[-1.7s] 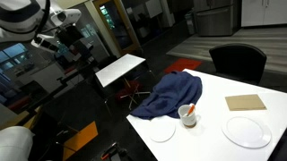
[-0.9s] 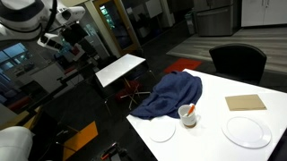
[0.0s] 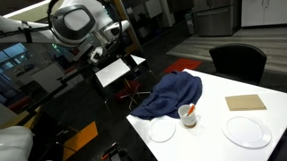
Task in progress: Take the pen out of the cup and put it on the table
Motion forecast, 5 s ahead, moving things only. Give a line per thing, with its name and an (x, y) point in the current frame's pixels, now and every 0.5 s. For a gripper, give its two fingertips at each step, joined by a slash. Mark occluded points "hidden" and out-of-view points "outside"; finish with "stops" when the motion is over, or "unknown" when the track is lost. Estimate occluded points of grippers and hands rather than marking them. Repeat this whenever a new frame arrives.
gripper: (140, 74)/(134, 69) (156, 86)/(148, 81) (157, 86)/(149, 81) (163, 85)/(156, 78) (173, 93)/(166, 86) (180, 99)/(173, 93) (184, 105)/(180, 101) (186, 108)/(183, 104) (187, 111)/(183, 107) stops

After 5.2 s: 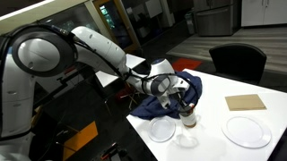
grey pen with orange cap: (189, 114) (189, 114) (189, 113) (189, 110) (187, 99) (185, 91) (188, 102) (186, 123) (186, 139) (190, 145) (192, 146)
gripper: (189, 112)/(185, 108) (190, 113)/(186, 109) (191, 115)/(187, 111) (190, 112)/(189, 111) (190, 100)/(189, 99) (187, 90)/(185, 89) (189, 103)/(188, 102) (187, 125)/(187, 122) (186, 141)/(186, 139) (190, 149)/(190, 146) (197, 142)/(195, 132)

